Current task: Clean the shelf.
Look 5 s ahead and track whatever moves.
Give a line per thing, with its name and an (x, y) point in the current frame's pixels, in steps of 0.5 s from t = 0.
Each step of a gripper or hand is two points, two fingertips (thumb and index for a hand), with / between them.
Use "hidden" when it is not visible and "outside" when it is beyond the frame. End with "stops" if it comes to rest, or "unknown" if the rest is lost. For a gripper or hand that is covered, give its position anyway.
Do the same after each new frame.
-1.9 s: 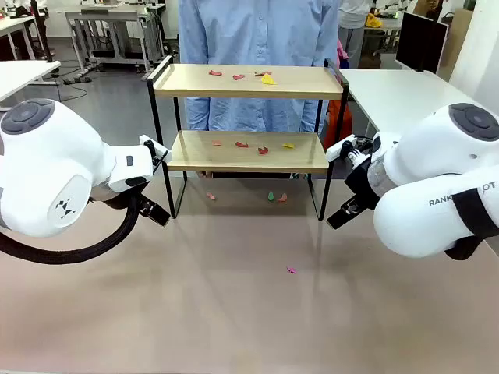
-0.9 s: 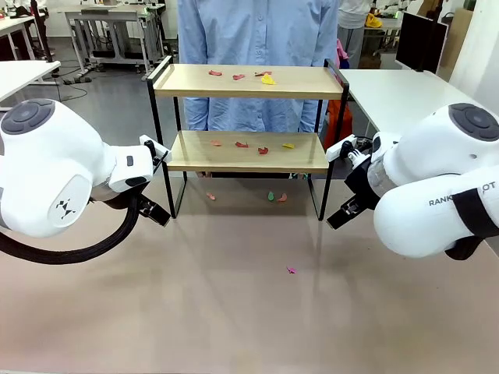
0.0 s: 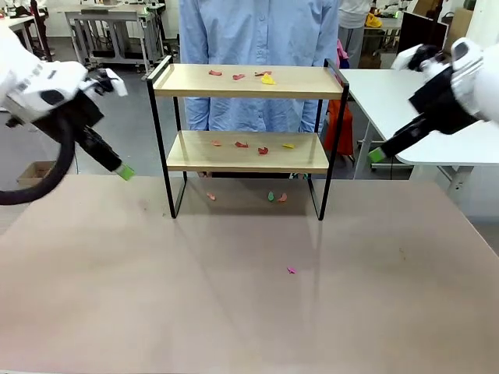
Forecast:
robot's left gripper: (125, 175)/(115, 158) (114, 169)/(116, 147) (114, 168)/(116, 146) (118, 146)/(121, 132) (115, 147)/(118, 130) (118, 157)/(120, 136) (106, 151)/(112, 131) (101, 148)/(108, 128) stops
robot's right gripper: (397, 142)/(376, 157) (412, 150)/(406, 167) (413, 150)/(407, 167) (417, 135)/(417, 145) (418, 140)/(427, 155) (411, 131)/(417, 148) (410, 132)/(416, 148) (412, 125)/(419, 142) stops

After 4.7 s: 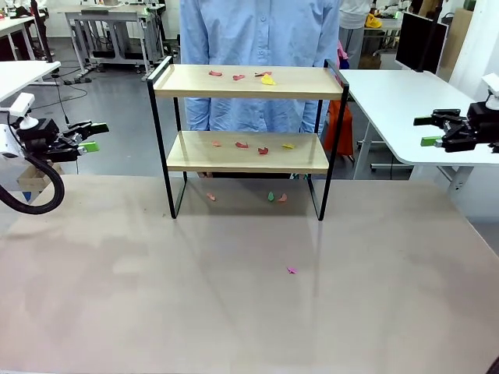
teal microfiber duster: hidden hidden (387, 84) (383, 91) (384, 87) (380, 83) (378, 83) stops
hand on the right: outside outside (399, 79)/(395, 104) (396, 95)/(392, 116) (398, 87)/(394, 110) (395, 84)/(391, 107) (392, 84)/(388, 107) (389, 85)/(385, 107) stops
robot's right gripper: (413, 124)/(421, 141) (413, 124)/(421, 141) (413, 124)/(421, 141) (413, 124)/(421, 141) (413, 124)/(421, 141) (415, 121)/(423, 137) (434, 75)/(432, 80) (440, 73)/(416, 76) (439, 79)/(415, 82) (438, 74)/(411, 79) (418, 75)/(383, 79)

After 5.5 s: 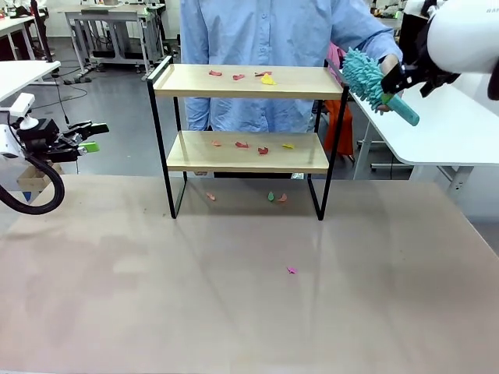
teal microfiber duster: (376, 86) (378, 87) (380, 87) (382, 89) (382, 91) (383, 93) (383, 93) (417, 113) (449, 168) (424, 227) (393, 250)
robot's right gripper: (421, 100)/(384, 103) (416, 117)/(389, 120) (411, 118)/(393, 120) (407, 120)/(402, 120) (408, 120)/(403, 120) (407, 122)/(402, 122) (407, 122)/(402, 122) (460, 132)/(455, 134) outside outside (468, 228)/(470, 231)

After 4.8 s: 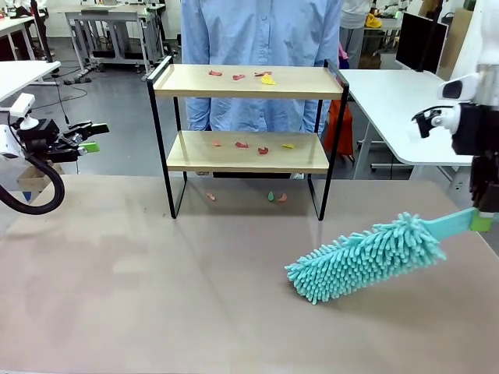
teal microfiber duster: (394, 250) (392, 250) (391, 249) (391, 249) (391, 249) (391, 249) (391, 249) (391, 249) (391, 249) (391, 249) (373, 226)
hand on the left: (207, 169)/(201, 174) (217, 152)/(210, 160) (234, 92)/(228, 98) (239, 59)/(229, 65) (233, 66)/(220, 69) (234, 60)/(220, 59) (232, 61)/(217, 63) (231, 67)/(216, 71) (230, 68)/(214, 70) (230, 63)/(215, 65) (231, 65)/(216, 70)
robot's right gripper: (477, 228)/(478, 231) (470, 228)/(471, 231) (471, 228)/(472, 231) (471, 228)/(472, 231) (471, 228)/(472, 231) (471, 228)/(472, 231) (471, 228)/(472, 231) (471, 228)/(472, 231) (471, 228)/(472, 231) (471, 228)/(472, 231) (459, 213)/(460, 216)

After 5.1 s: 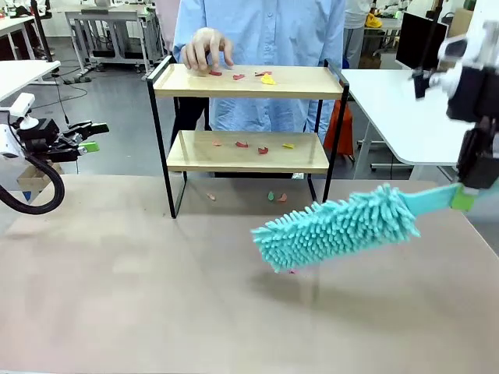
teal microfiber duster: (369, 220) (321, 146) (281, 100) (281, 100) (176, 47) (132, 41) (160, 55) (155, 59) (150, 62) (154, 62) (198, 64)
hand on the left: (231, 65)/(216, 71) (232, 64)/(217, 66) (228, 57)/(214, 60) (224, 63)/(214, 72) outside (218, 139)/(210, 150) outside outside (210, 168)/(203, 172) stops
robot's right gripper: (456, 204)/(457, 207) (402, 153)/(398, 153) (333, 119)/(326, 118) (329, 117)/(322, 116) (194, 58)/(183, 55) (142, 60)/(131, 57) (164, 75)/(156, 73) (151, 88)/(143, 87) (142, 91)/(134, 90) (147, 91)/(139, 90) (195, 88)/(188, 86)

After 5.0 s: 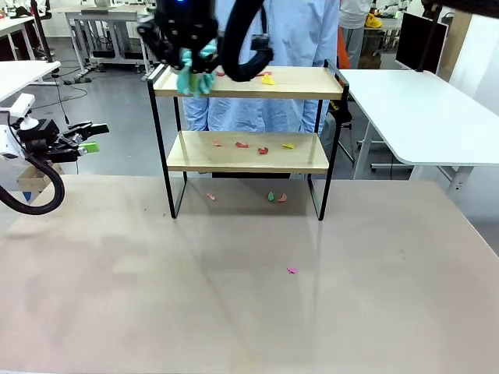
teal microfiber duster: (198, 64) (275, 67) (321, 65) (328, 65) (329, 49) (326, 37) (299, 94) (298, 183) (296, 228) (296, 233) (296, 232)
curved red scrap: (218, 74) hidden hidden hidden hidden (340, 144) (332, 191) hidden (331, 200) stops
thin red scrap: (263, 74) hidden hidden hidden hidden (331, 183) (327, 186) hidden (326, 186) stops
yellow scrap: (267, 79) hidden hidden (330, 226) (326, 235) (326, 235) (326, 235) (326, 235) hidden hidden hidden
robot's right gripper: (195, 88)/(188, 86) (277, 92)/(270, 91) (342, 89)/(335, 88) (336, 95)/(330, 94) (343, 66)/(337, 65) (341, 50)/(334, 49) (356, 109)/(352, 109) (376, 203)/(374, 206) (362, 243)/(359, 246) stops

